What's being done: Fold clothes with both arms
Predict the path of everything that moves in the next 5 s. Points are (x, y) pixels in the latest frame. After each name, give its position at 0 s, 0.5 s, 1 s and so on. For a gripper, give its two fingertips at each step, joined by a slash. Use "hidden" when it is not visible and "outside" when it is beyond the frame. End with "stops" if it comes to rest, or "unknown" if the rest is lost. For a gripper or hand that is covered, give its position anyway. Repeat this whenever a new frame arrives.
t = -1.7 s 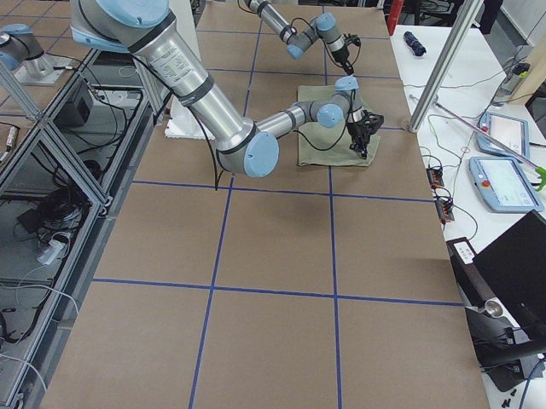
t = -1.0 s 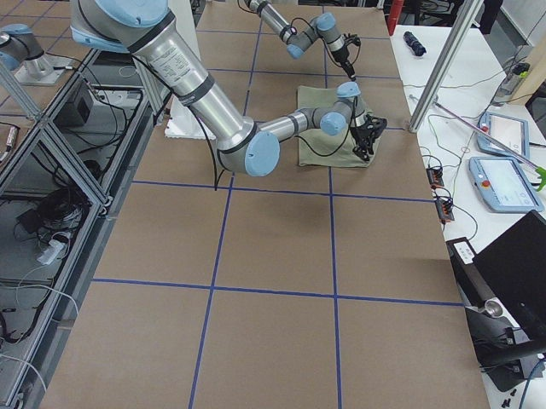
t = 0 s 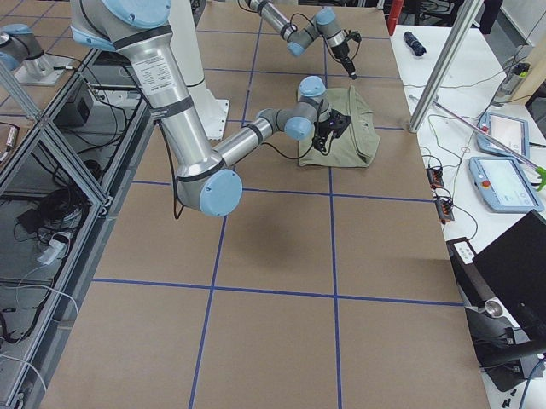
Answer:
olive green shirt: (336, 127) (336, 127) (336, 127) (336, 127) (336, 127) (334, 128) (330, 130) (326, 132) (312, 135) (289, 139) (265, 144)
robot's left gripper: (352, 77)/(355, 80) (352, 77)/(354, 80) (351, 77)/(354, 80) (351, 77)/(354, 80) (351, 77)/(354, 80) (351, 77)/(354, 80) (351, 77)/(354, 80) (351, 75)/(354, 77) (343, 71)/(345, 71) (328, 68)/(331, 68) (309, 69)/(314, 66)
robot's right gripper: (337, 135)/(324, 151) (319, 146)/(306, 160) (311, 148)/(298, 161) (311, 151)/(301, 162) (311, 154)/(301, 165) (310, 157)/(301, 166) (305, 160)/(305, 160) (291, 154)/(291, 155) (260, 138)/(260, 138) (218, 130)/(217, 131) (195, 135)/(190, 139)

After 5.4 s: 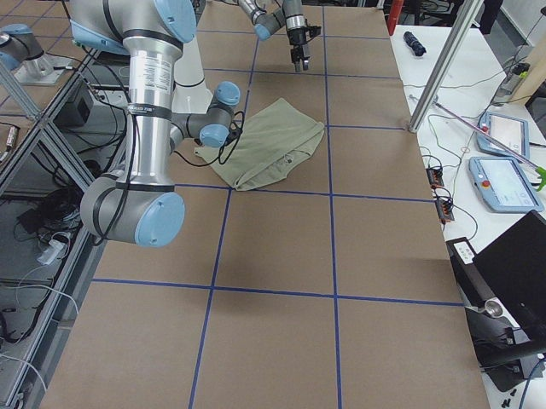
olive green shirt: (264, 144) (264, 144) (264, 144) (264, 144) (265, 143) (282, 136) (299, 129) (311, 125) stops
robot's left gripper: (298, 74)/(305, 72) (282, 87)/(290, 89) (275, 95)/(282, 99) (278, 98)/(283, 102) (281, 101)/(283, 102) (290, 99)/(291, 99) (340, 90)/(340, 90) (364, 93)/(364, 93) (357, 89)/(361, 90) (338, 78)/(341, 79) (327, 74)/(330, 75)
robot's right gripper: (215, 133)/(202, 144) (263, 123)/(246, 137) (283, 122)/(267, 137) (286, 122)/(269, 137) (286, 122)/(269, 136) (286, 121)/(270, 136) (287, 120)/(271, 135) (287, 118)/(271, 133) (291, 111)/(275, 127) (285, 107)/(275, 125) (273, 106)/(272, 123)

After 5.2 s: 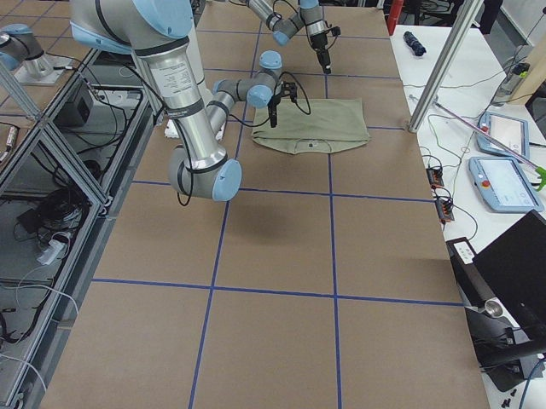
robot's right gripper: (271, 111)/(273, 126) (268, 119)/(273, 132) (263, 125)/(268, 137) (263, 130)/(269, 142) (266, 142)/(272, 154) (261, 143)/(267, 155) (268, 124)/(267, 137) (282, 125)/(281, 138) (292, 133)/(293, 145) (300, 145)/(302, 156) (301, 147)/(304, 159)

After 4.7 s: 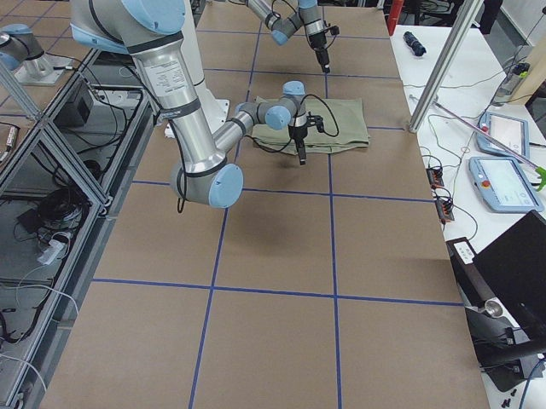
robot's left gripper: (325, 73)/(328, 74) (325, 73)/(328, 73) (325, 71)/(328, 72) (325, 71)/(327, 72) (325, 70)/(327, 70) (325, 70)/(327, 70) (325, 70)/(327, 70) (325, 70)/(327, 70) (325, 69)/(327, 70) (324, 68)/(327, 68) (315, 70)/(318, 69)
robot's right gripper: (299, 152)/(303, 164) (304, 139)/(306, 152) (298, 125)/(292, 139) (281, 128)/(269, 141) (270, 135)/(257, 146) (266, 136)/(254, 146) (262, 136)/(251, 146) (260, 139)/(254, 145) (259, 141)/(258, 142) stops

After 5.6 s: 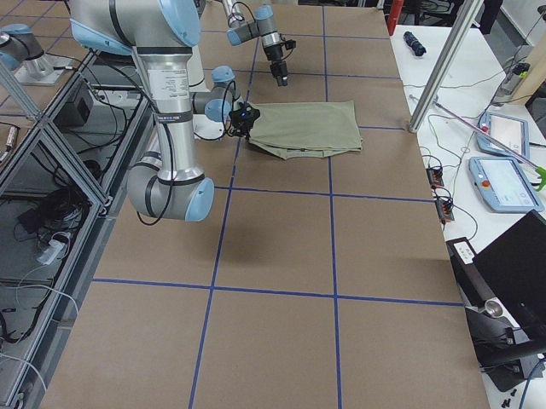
olive green shirt: (305, 129) (305, 129) (305, 129) (305, 129) (305, 129) (305, 129) (305, 129) (305, 129) (303, 128) (298, 127) (294, 126)
robot's left gripper: (281, 87)/(286, 87) (259, 95)/(264, 97) (251, 99)/(255, 102) (245, 102)/(248, 105) (245, 105)/(246, 105) (250, 101)/(250, 101) (247, 101)/(248, 102) (247, 103)/(250, 105) (248, 105)/(249, 106) (247, 100)/(247, 101) (245, 89)/(245, 90)
robot's right gripper: (249, 139)/(248, 140) (248, 139)/(248, 139) (248, 139)/(248, 139) (248, 138)/(248, 139) (248, 138)/(248, 139) (248, 138)/(248, 139) (248, 137)/(248, 138) (248, 138)/(248, 138) (248, 137)/(248, 138) (248, 135)/(248, 136) (242, 125)/(241, 126)

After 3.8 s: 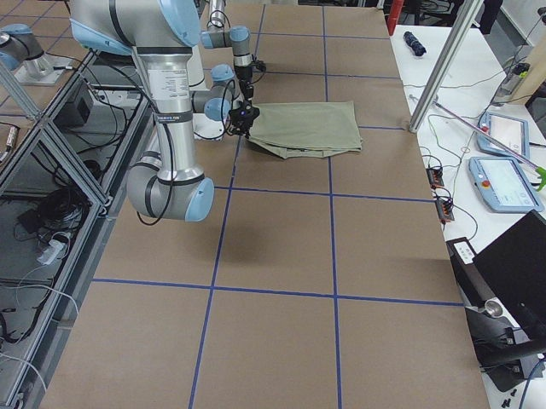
olive green shirt: (305, 129) (300, 128) (296, 126) (291, 125) (295, 127) (300, 128) (305, 129) (306, 130) stops
robot's left gripper: (248, 104)/(250, 106) (248, 105)/(248, 105) (246, 94)/(246, 94) (244, 83)/(244, 83) (257, 73)/(257, 73) (297, 75)/(298, 75) (312, 83)/(312, 84) (316, 87)/(316, 87) (321, 88)/(321, 88) (327, 92)/(327, 93) (333, 90)/(334, 90)
robot's right gripper: (248, 137)/(248, 138) (248, 137)/(248, 138) (247, 131)/(246, 131) (236, 119)/(235, 120) (246, 111)/(246, 112) (283, 114)/(283, 115) (305, 121)/(304, 122) (316, 126)/(316, 126) (322, 129)/(321, 130) (326, 128)/(325, 129) (332, 133)/(331, 134)

